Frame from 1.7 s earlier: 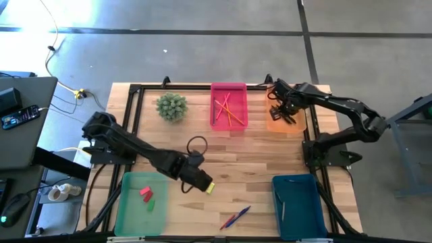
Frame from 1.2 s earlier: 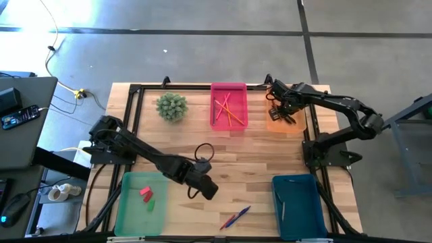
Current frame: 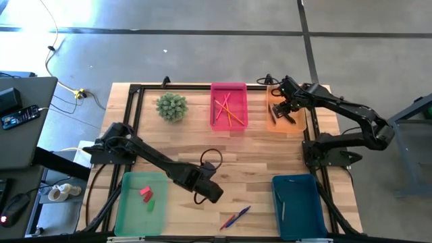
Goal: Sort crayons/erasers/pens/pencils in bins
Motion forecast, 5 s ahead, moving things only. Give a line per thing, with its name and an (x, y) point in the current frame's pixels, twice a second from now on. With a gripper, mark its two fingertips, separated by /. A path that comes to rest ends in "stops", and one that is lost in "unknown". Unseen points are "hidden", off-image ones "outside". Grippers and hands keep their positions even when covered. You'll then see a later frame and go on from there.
robot's left gripper: (208, 181)/(213, 186) (208, 183)/(213, 187) (206, 185)/(211, 189) (205, 184)/(207, 187) (208, 185)/(209, 187) (208, 186)/(209, 188) (208, 187)/(209, 189) (180, 181)/(182, 183) (153, 185)/(155, 187) (149, 194)/(150, 196) (148, 194)/(150, 199)
robot's right gripper: (284, 108)/(289, 106) (284, 108)/(289, 106) (284, 108)/(289, 106) (281, 108)/(286, 106) (277, 115)/(281, 112) (272, 125)/(275, 120) (272, 126)/(275, 121) (272, 126)/(275, 121) (270, 126)/(273, 122) (255, 145)/(256, 139) (248, 163)/(250, 157)

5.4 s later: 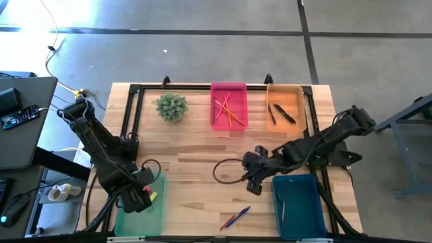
blue pen: (238, 217) (238, 217) (238, 217) (238, 217) (238, 217) (237, 217) (235, 216) (233, 214) (225, 197) (223, 151) hidden
red crayon: (227, 222) (227, 222) (227, 222) (227, 222) (227, 222) (227, 222) (224, 217) (220, 211) (217, 206) (214, 203) (213, 202)
robot's left gripper: (144, 187)/(147, 194) (148, 182)/(150, 188) (151, 177)/(154, 183) (154, 175)/(156, 180) (154, 175)/(157, 180) (155, 174)/(157, 179) (155, 174)/(157, 179) (155, 174)/(157, 179) (155, 173)/(158, 178) (161, 165)/(164, 170) (167, 157)/(169, 163)
robot's right gripper: (243, 176)/(245, 170) (246, 196)/(246, 189) (253, 211)/(252, 204) (248, 216)/(245, 210) (247, 215)/(244, 208) (246, 212)/(245, 210) (246, 212)/(246, 210) (245, 212)/(245, 211) (236, 204)/(237, 202) (227, 158)/(228, 157) (249, 116)/(251, 116)

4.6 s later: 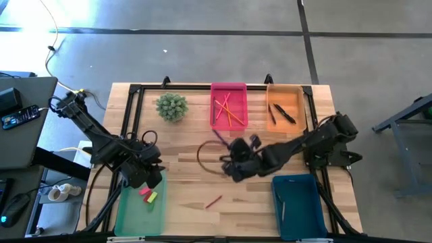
blue pen: (223, 140) hidden hidden hidden hidden hidden (281, 112) stops
robot's left gripper: (162, 163)/(165, 168) (169, 157)/(172, 162) (185, 152)/(188, 158) (190, 148)/(192, 154) (191, 150)/(194, 155) (191, 151)/(194, 156) (191, 151)/(193, 157) (188, 151)/(191, 156) (185, 146)/(188, 151) (186, 159)/(189, 164) (191, 171)/(193, 177)
robot's right gripper: (228, 150)/(229, 148) (257, 109)/(258, 109) (292, 89)/(294, 88) (293, 94)/(294, 93) (290, 101)/(291, 100) (288, 107)/(289, 106) (285, 110)/(287, 109) (284, 110)/(288, 108) (279, 105)/(283, 102) (275, 111)/(280, 109) (269, 128)/(274, 125)

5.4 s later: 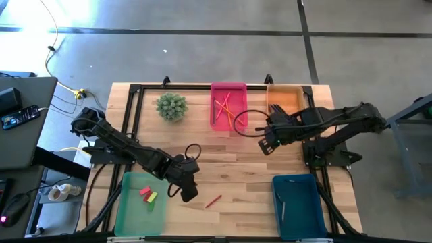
red crayon: (213, 202) (213, 202) (213, 202) (213, 202) (213, 202) hidden hidden hidden hidden (240, 209) (251, 209)
robot's left gripper: (194, 179)/(196, 185) (199, 183)/(202, 188) (207, 190)/(210, 195) (208, 196)/(212, 202) (209, 199)/(212, 205) (206, 198)/(209, 204) (206, 196)/(206, 198) (205, 200)/(206, 201) (209, 200)/(209, 201) (225, 209)/(225, 209) (246, 211)/(245, 211)
robot's right gripper: (267, 140)/(272, 137) (268, 144)/(272, 140) (268, 143)/(272, 139) (267, 142)/(271, 138) (267, 142)/(271, 138) (267, 142)/(271, 138) (270, 142)/(274, 138) (272, 159)/(275, 154) (272, 185)/(274, 179) (271, 206)/(272, 199) (276, 215)/(275, 208)

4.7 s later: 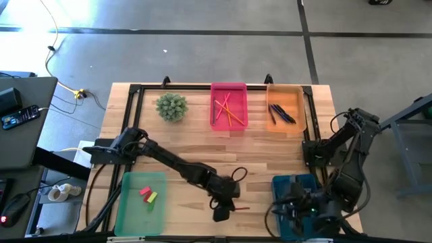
red crayon: (240, 209) (259, 209) (263, 207) (266, 204) (267, 203) (269, 201) hidden hidden hidden hidden hidden
robot's left gripper: (233, 210)/(233, 210) (253, 212)/(253, 212) (260, 212)/(259, 212) (262, 207)/(262, 207) (263, 206)/(262, 207) (262, 197)/(261, 202) (261, 187)/(261, 191) (252, 175)/(251, 176) (232, 163)/(232, 163) (219, 167)/(219, 167) (196, 158)/(196, 158)
robot's right gripper: (273, 210)/(274, 203) (277, 214)/(277, 207) (276, 211)/(276, 203) (268, 204)/(268, 197) (268, 201)/(268, 201) (274, 197)/(274, 196) (291, 186)/(292, 186) (294, 201)/(295, 201) (295, 206)/(296, 204) (288, 199)/(292, 194) (273, 174)/(278, 170)

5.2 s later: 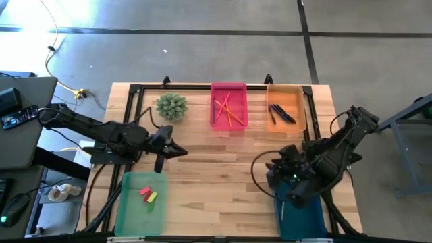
robot's left gripper: (188, 154)/(188, 154) (175, 144)/(175, 144) (170, 138)/(170, 138) (170, 132)/(170, 132) (169, 125)/(169, 125) (172, 129)/(172, 129) stops
robot's right gripper: (267, 164)/(272, 161) (250, 150)/(255, 147) (250, 138)/(255, 136) (271, 117)/(275, 114) (297, 103)/(300, 99) (293, 107)/(297, 103) (295, 111)/(298, 107) (290, 126)/(292, 122) (285, 150)/(281, 144) (285, 157)/(281, 151) (282, 154)/(279, 148)

